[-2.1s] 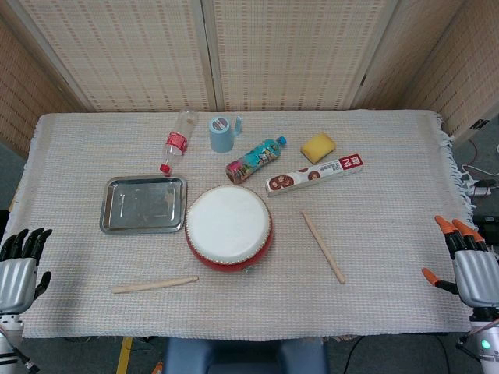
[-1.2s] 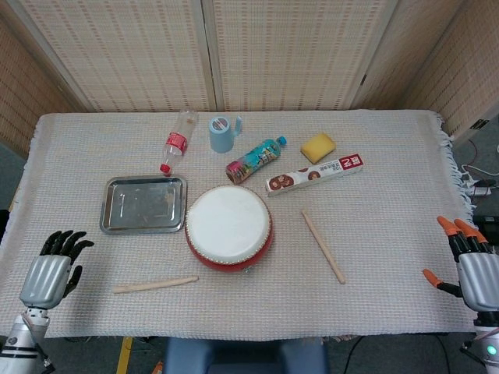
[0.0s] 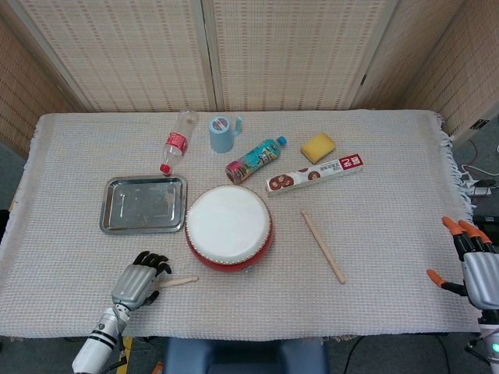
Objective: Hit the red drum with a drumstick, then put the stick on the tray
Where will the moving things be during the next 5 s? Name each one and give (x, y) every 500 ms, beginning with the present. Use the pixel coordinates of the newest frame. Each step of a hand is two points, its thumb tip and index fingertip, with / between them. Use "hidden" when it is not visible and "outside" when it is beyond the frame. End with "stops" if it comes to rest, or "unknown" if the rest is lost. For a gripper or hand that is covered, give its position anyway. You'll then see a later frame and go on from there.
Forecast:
wooden drumstick: (155, 284) (155, 284) (155, 286) (156, 287) (157, 286) (155, 277) (141, 256) (124, 250) (120, 254) (121, 253) (122, 244)
left robot hand: (157, 292)/(171, 273) (163, 292)/(174, 275) (166, 293)/(176, 281) (168, 293)/(177, 284) (169, 292)/(176, 286) (165, 284)/(171, 279) (147, 265)/(151, 255) (129, 253)/(137, 238) (129, 256)/(139, 243) (133, 250)/(142, 239) (138, 237)/(146, 234)
right robot hand: (427, 270)/(443, 217) (426, 272)/(439, 219) (426, 273)/(440, 220) (426, 273)/(439, 220) (426, 272)/(438, 219) (427, 270)/(441, 217) (433, 264)/(449, 209) (437, 261)/(453, 206) (438, 264)/(455, 209) stops

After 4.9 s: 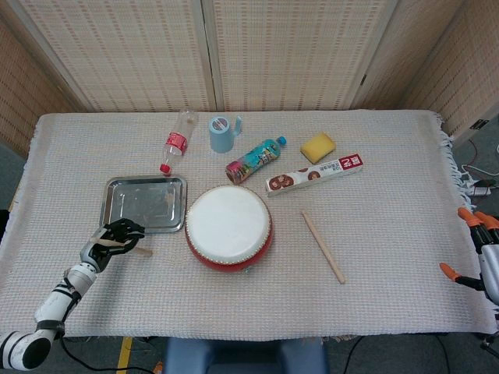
wooden drumstick: (120, 246) (129, 234) (146, 228) (146, 232) (144, 234) (145, 233) (145, 236) (146, 239) (147, 241) (145, 242) (141, 245)
left robot hand: (136, 238)/(144, 235) (147, 229)/(154, 229) (154, 224)/(159, 234) (156, 231)/(160, 241) (155, 233)/(160, 243) (157, 237)/(161, 246) (158, 240)/(162, 251) (157, 242)/(165, 256) (165, 253)/(166, 260) (168, 257)/(162, 258) (169, 260)/(157, 257)

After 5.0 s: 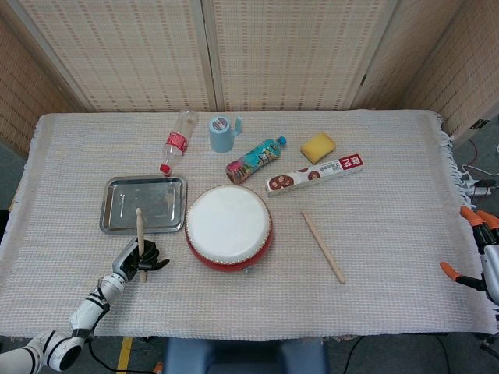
wooden drumstick: (141, 245) (143, 251) (143, 256) (136, 237) (161, 217) (182, 209) (182, 207) (181, 208) (182, 208) (182, 203) (182, 201)
left robot hand: (169, 260)/(157, 257) (168, 265)/(156, 263) (161, 263)/(154, 263) (144, 244)/(143, 235) (163, 222)/(164, 213) (182, 215)/(183, 206) (182, 213)/(183, 204) (181, 215)/(182, 206) (181, 214)/(182, 205) (179, 210)/(180, 200) (178, 208)/(180, 198)
right robot hand: (441, 263)/(461, 206) (440, 263)/(460, 207) (439, 263)/(459, 207) (435, 256)/(453, 200) (434, 254)/(451, 197) (437, 257)/(455, 200) stops

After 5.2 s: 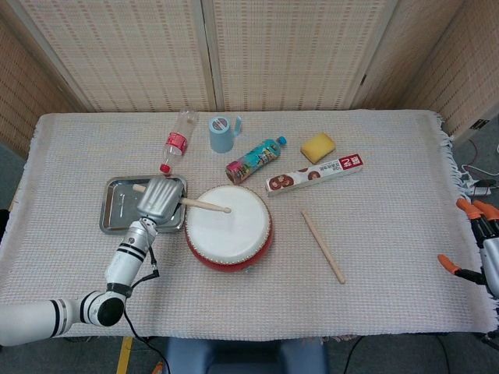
wooden drumstick: (182, 199) (184, 206) (184, 203) (184, 205) stops
left robot hand: (178, 206)/(179, 197) (181, 213)/(183, 204) (181, 210)/(182, 199) (182, 212)/(183, 202) (183, 212)/(185, 202) (184, 215)/(185, 206) (183, 216)/(185, 207) (182, 214)/(185, 204) stops
right robot hand: (438, 255)/(457, 199) (439, 255)/(458, 199) (438, 256)/(455, 201) (434, 262)/(448, 206) (428, 267)/(442, 212) stops

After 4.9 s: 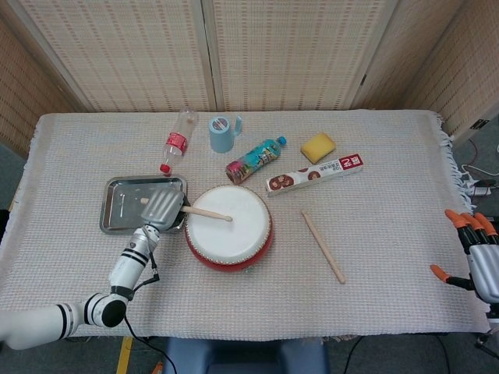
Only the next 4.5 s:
wooden drumstick: (186, 210) (172, 199) (140, 181) (146, 193) (146, 193) (149, 196) (156, 201) (158, 205) (155, 207) (154, 207)
left robot hand: (183, 215)/(187, 204) (169, 206)/(172, 193) (138, 189)/(140, 177) (143, 201)/(146, 189) (144, 200)/(148, 184) (145, 202)/(152, 174) (143, 207)/(150, 166) (136, 204)/(140, 162) (105, 212)/(108, 177) (75, 252)/(75, 217)
right robot hand: (430, 265)/(445, 210) (433, 266)/(448, 210) (434, 266)/(451, 211) (433, 264)/(448, 210) (434, 264)/(449, 210) (434, 264)/(450, 210) (435, 264)/(452, 209) (436, 264)/(453, 208) (433, 265)/(450, 209) (423, 273)/(437, 218)

